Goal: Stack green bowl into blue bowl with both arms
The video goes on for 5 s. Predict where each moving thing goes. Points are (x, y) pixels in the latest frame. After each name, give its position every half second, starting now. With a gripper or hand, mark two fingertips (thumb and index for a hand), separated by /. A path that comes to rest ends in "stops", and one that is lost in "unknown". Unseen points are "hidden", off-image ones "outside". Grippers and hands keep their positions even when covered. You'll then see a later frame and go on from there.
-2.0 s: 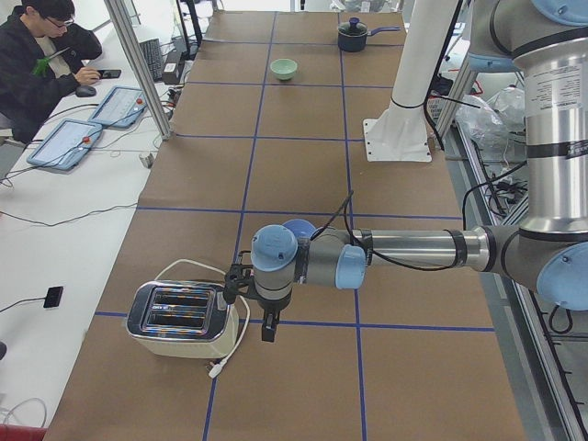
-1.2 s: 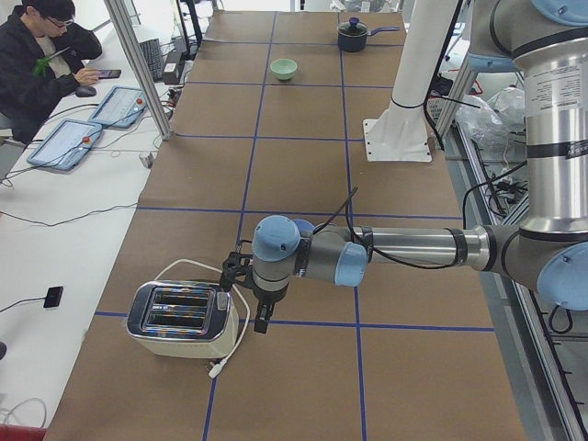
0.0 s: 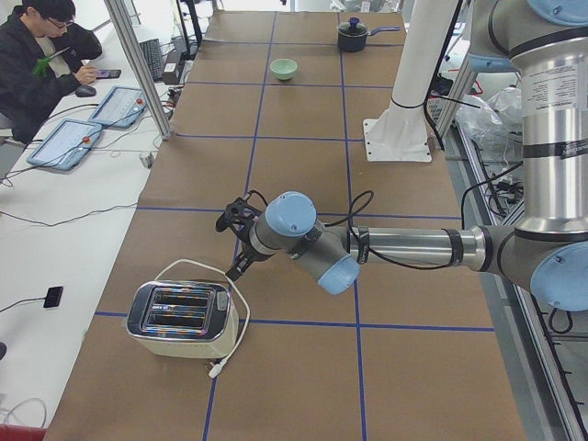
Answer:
blue bowl: hidden hidden (298, 237) (296, 231) (293, 222) (291, 212) (279, 163) (282, 144) (288, 135) (293, 129) (294, 129)
robot's left gripper: (232, 272)/(253, 246) (255, 257)/(266, 230) (271, 262)/(279, 238) (283, 260)/(290, 243) (290, 250)/(290, 249) (287, 230)/(287, 229) (272, 176)/(272, 175) (280, 142)/(281, 141) (286, 138)/(286, 138) stops
robot's right gripper: (285, 8)/(282, 5) (281, 18)/(279, 13) (281, 33)/(280, 24) stops

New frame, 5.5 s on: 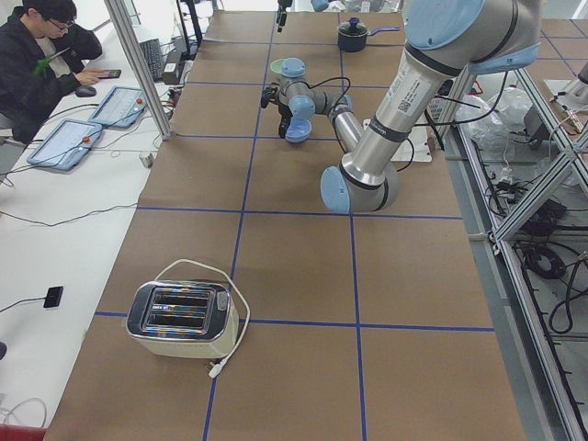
green bowl: (284, 69) (284, 69) (284, 69) (284, 69) (284, 69) (284, 69) (276, 68) (267, 66) (280, 89) (292, 113) (294, 119)
hand on the left: (97, 72)/(108, 73) (96, 71)/(102, 73) (92, 68)/(97, 71) (91, 68)/(96, 71) (92, 69)/(97, 72) (94, 71)/(101, 75) (95, 72)/(101, 75) (95, 72)/(101, 75) (94, 70)/(100, 74) (93, 69)/(99, 73) (79, 70)/(84, 74)
robot's left gripper: (283, 138)/(287, 126) (259, 147)/(268, 131) (216, 202)/(234, 183) (206, 275)/(229, 249) (226, 313)/(246, 282) (228, 316)/(247, 284) (229, 316)/(248, 284) (233, 317)/(248, 283) (240, 317)/(251, 282) (242, 318)/(252, 284) (245, 320)/(254, 285)
robot's right gripper: (280, 34)/(279, 26) (276, 35)/(273, 28) (281, 46)/(277, 38) (285, 61)/(280, 53) (286, 65)/(282, 58) (284, 66)/(282, 62) (281, 61)/(280, 61) (267, 61)/(267, 61) (276, 79)/(276, 79) (294, 106)/(294, 105) (298, 114)/(298, 114)

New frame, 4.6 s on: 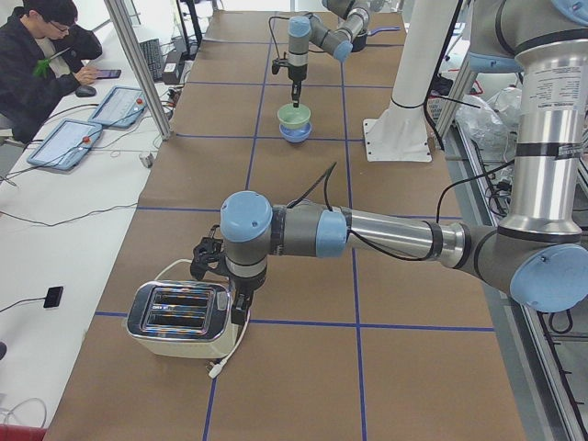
hand on the left: (93, 69)/(98, 73) (76, 70)/(81, 75) (59, 72)/(64, 77) (49, 74)/(54, 79) (54, 77)/(59, 81) (59, 80)/(64, 84) (63, 83)/(70, 86) stops
robot's left gripper: (242, 318)/(253, 284) (245, 321)/(255, 286) (246, 321)/(256, 286) (246, 321)/(256, 286) (246, 321)/(256, 286) (246, 321)/(256, 286) (248, 325)/(257, 290) (253, 324)/(257, 288) (251, 320)/(256, 284) (255, 323)/(260, 287) (260, 328)/(266, 293)
robot's right gripper: (296, 108)/(296, 108) (298, 115)/(298, 114) (297, 116)/(297, 115) (296, 117)/(296, 116) (296, 118)/(296, 117) (291, 117)/(292, 110) (266, 86)/(268, 77) (255, 44)/(254, 35) (279, 19)/(277, 10) (298, 11)/(297, 2) (299, 10)/(298, 0)

